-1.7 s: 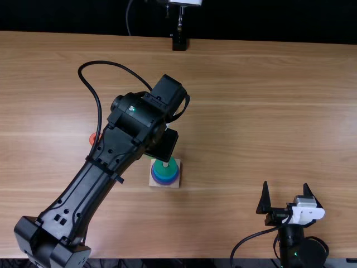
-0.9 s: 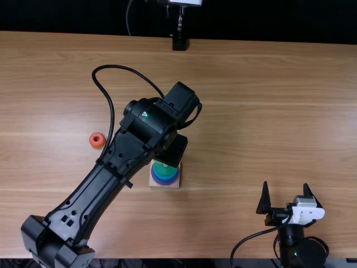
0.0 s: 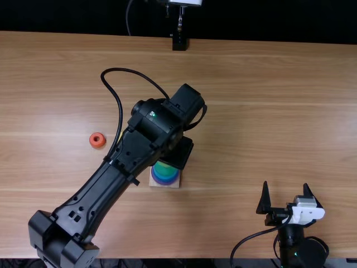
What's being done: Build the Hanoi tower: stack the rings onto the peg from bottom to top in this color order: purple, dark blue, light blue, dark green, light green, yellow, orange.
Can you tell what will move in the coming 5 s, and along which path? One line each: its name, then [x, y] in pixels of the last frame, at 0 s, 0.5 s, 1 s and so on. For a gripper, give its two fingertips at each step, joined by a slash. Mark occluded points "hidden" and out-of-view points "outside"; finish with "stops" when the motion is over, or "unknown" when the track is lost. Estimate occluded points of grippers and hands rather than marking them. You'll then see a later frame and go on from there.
robot's left gripper: [158, 150]/[181, 159] [156, 151]/[187, 162] [143, 138]/[178, 146] [108, 117]/[146, 118] [94, 126]/[129, 134] [101, 117]/[134, 128] [103, 123]/[134, 133] [104, 127]/[134, 137] [106, 131]/[136, 141] [107, 133]/[136, 144] [108, 134]/[135, 144]

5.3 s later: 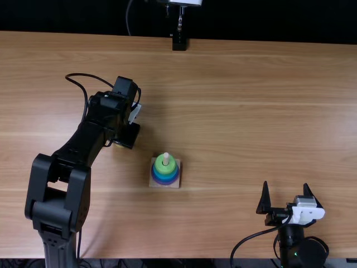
robot's left gripper: [114, 136]/[129, 142] [116, 138]/[132, 144] [116, 132]/[133, 138] [120, 142]/[139, 148] [135, 143]/[155, 149] [146, 148]/[167, 153] [154, 146]/[174, 152] [154, 147]/[174, 152] [156, 148]/[176, 154] [156, 148]/[176, 154] [155, 152]/[174, 158]

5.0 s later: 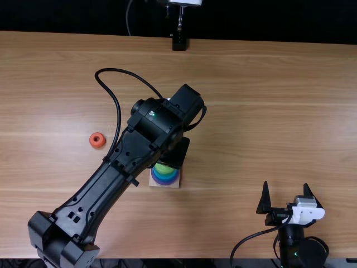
orange ring: [98, 140] [98, 140] [98, 140] [98, 140] [98, 140] [98, 140] [98, 140] [98, 140] hidden hidden [111, 149]
robot's left gripper: [155, 152]/[174, 158] [154, 152]/[177, 159] [156, 131]/[188, 139] [110, 122]/[146, 121] [72, 137]/[107, 138] [77, 127]/[110, 130] [79, 133]/[111, 136] [80, 136]/[112, 139] [82, 136]/[110, 139] [88, 137]/[103, 138] [98, 143]/[113, 146]

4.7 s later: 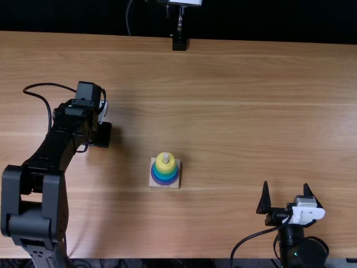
orange ring: hidden [112, 149] [126, 152] hidden hidden hidden hidden [166, 159] stops
robot's left gripper: [89, 137]/[104, 139] [105, 147]/[120, 150] [118, 150]/[136, 154] [136, 149]/[154, 153] [152, 146]/[170, 150] [155, 148]/[173, 152] [157, 149]/[175, 153] [156, 150]/[176, 155] [149, 147]/[180, 154] [107, 82]/[146, 82] [52, 128]/[92, 125]

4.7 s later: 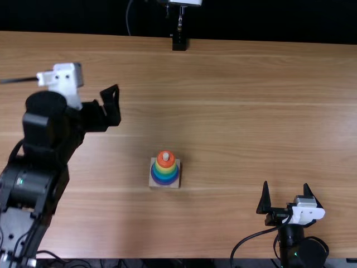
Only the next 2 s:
robot's left gripper: [79, 89]/[118, 87] [49, 152]/[89, 150] [58, 176]/[95, 177] [59, 179]/[96, 181] [58, 178]/[95, 181]

